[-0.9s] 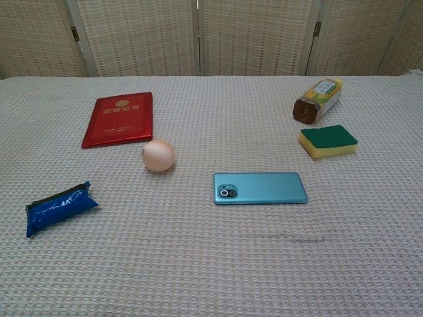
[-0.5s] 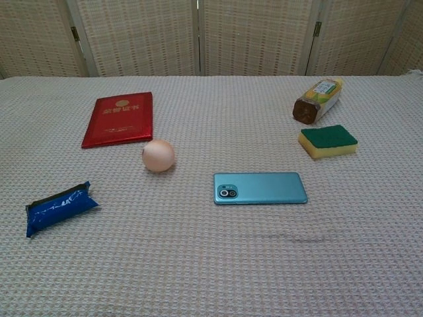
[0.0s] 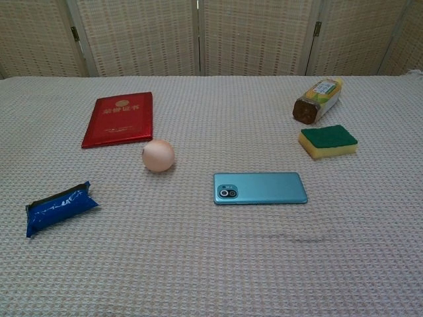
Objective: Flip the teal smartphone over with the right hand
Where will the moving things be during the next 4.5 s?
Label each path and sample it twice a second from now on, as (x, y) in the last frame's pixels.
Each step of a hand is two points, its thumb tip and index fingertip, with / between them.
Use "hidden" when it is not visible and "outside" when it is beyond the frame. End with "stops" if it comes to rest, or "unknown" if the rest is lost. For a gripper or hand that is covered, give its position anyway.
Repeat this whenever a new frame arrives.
teal smartphone: (260, 188) (260, 188) (260, 188) (258, 188) (257, 187) (254, 186) (260, 178) (260, 165) stops
five-fingered robot hand: outside (318, 192)/(292, 151) (296, 200)/(273, 162) (278, 208)/(255, 170) (269, 208)/(249, 173) (265, 202)/(247, 174) (275, 183)/(259, 172) (278, 150)/(262, 146) (298, 126)/(283, 114) (384, 115)/(361, 75)

